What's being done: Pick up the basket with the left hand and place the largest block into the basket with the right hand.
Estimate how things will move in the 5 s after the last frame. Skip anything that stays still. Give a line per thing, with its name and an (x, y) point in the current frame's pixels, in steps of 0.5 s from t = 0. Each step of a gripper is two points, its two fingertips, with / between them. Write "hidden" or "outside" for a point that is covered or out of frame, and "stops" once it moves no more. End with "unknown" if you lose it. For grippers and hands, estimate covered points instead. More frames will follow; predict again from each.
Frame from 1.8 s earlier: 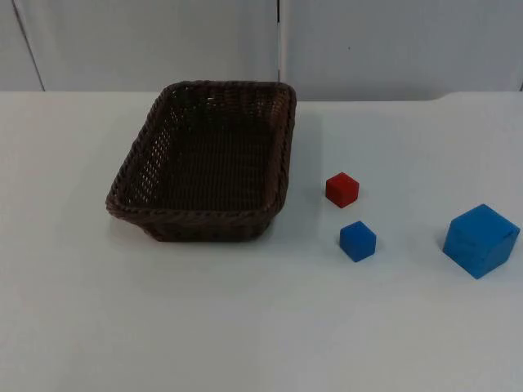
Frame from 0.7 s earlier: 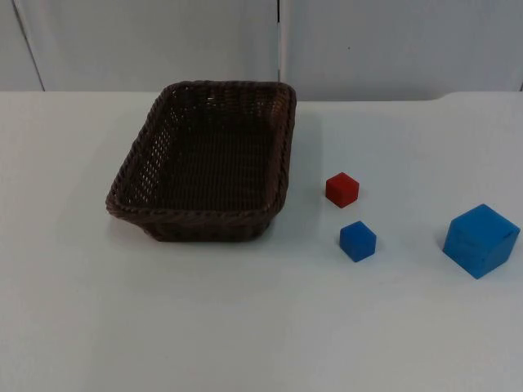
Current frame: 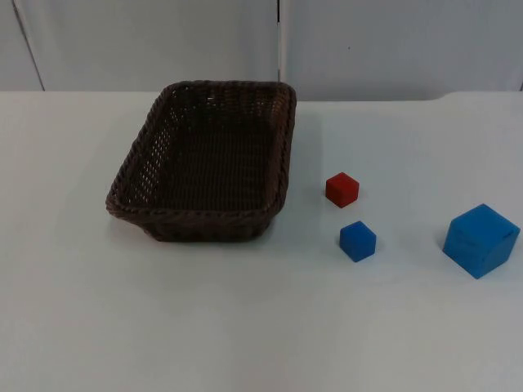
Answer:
dark brown wicker basket: (205, 159) (205, 159) (205, 159) (205, 159) (205, 159) (205, 159) (205, 159) (205, 159) (205, 163) (199, 140) (193, 118)
left gripper: outside outside (0, 42)/(52, 25) (21, 73)/(102, 59) (62, 103)/(139, 88) (89, 118)/(160, 105) (125, 158)/(188, 147) (128, 173)/(190, 164) (157, 177)/(166, 176) (147, 154)/(157, 152) (137, 131)/(148, 128)

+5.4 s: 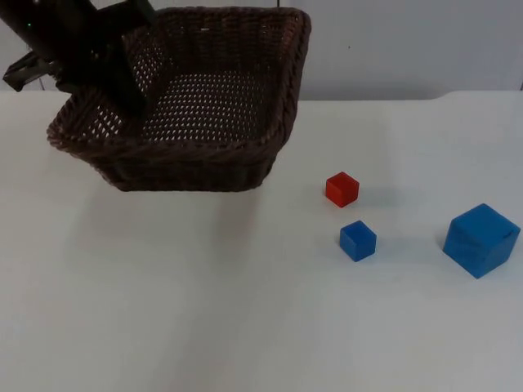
dark brown wicker basket: (189, 100) (172, 169) (156, 238) (149, 247) (148, 244) (148, 243) (147, 242) (147, 241) (146, 241) (145, 237) (144, 236)
left gripper: (129, 112)/(141, 109) (105, 180)/(118, 176) (82, 248)/(95, 243) (74, 257)/(88, 252) (74, 255)/(88, 250) (74, 255)/(87, 249) (74, 254)/(87, 248) (74, 253)/(87, 247) (74, 252)/(87, 246) stops
right gripper: outside outside outside outside outside outside outside outside outside (513, 164)/(521, 146) (483, 194)/(519, 174)

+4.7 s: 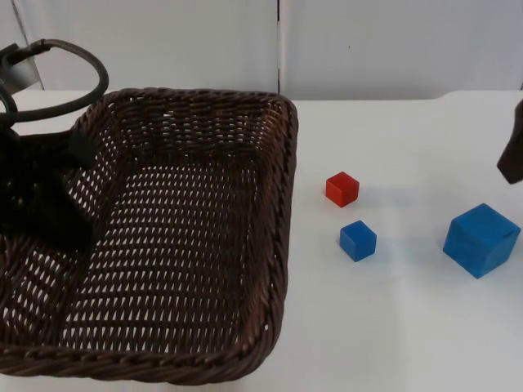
large blue cube: (481, 241) (481, 241) (481, 241) (481, 241) (486, 235) (516, 139) hidden hidden (521, 60) (479, 71) (387, 61)
right gripper: (504, 176)/(521, 158) (469, 206)/(517, 186) (441, 239)/(497, 213) (432, 254)/(490, 223) (450, 245)/(491, 216) (496, 141)/(517, 121) outside outside (473, 60)/(519, 45) (426, 72)/(474, 54) (328, 69)/(385, 45)

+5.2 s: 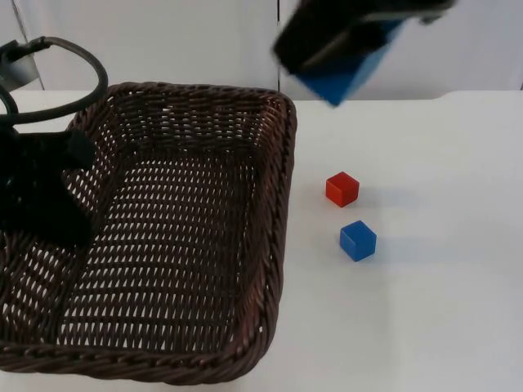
dark brown wicker basket: (141, 233) (141, 233) (141, 233) (141, 235) (141, 236) (141, 235) (141, 234) (150, 230) (169, 233) (170, 247) (171, 259)
large blue cube: (342, 51) (246, 118) (215, 152) (211, 179) (212, 184) (213, 183) (214, 182) (216, 185) (226, 197) (227, 211) (228, 224)
left gripper: (71, 244)/(85, 238) (71, 244)/(85, 238) (71, 244)/(85, 238) (72, 245)/(86, 240) (72, 246)/(86, 240) (72, 246)/(86, 240) (72, 246)/(86, 240) (81, 242)/(94, 236) (111, 241)/(123, 237) (93, 231)/(142, 218) (73, 209)/(156, 190)
right gripper: (282, 62)/(342, 35) (193, 131)/(250, 102) (164, 164)/(220, 136) (161, 183)/(224, 144) (186, 154)/(252, 118) (218, 115)/(284, 84) (249, 75)/(315, 51) (239, 52)/(306, 31) (242, 60)/(309, 38) (245, 60)/(312, 38) (247, 59)/(314, 37)

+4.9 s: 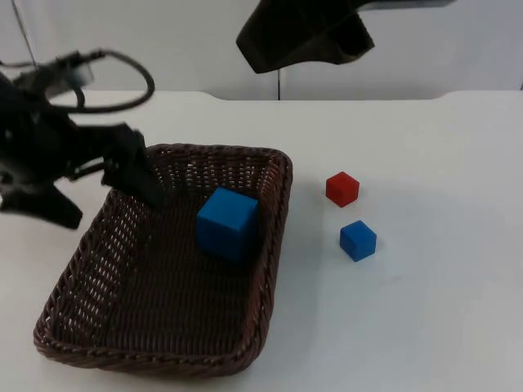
left gripper: (78, 222)/(159, 203) (46, 126)/(137, 109) (12, 51)/(96, 36) outside outside outside outside outside outside outside outside
right gripper: (247, 60)/(314, 38) (245, 52)/(312, 31) (294, 28)/(365, 10) (408, 36)/(479, 17) outside outside outside outside outside outside outside

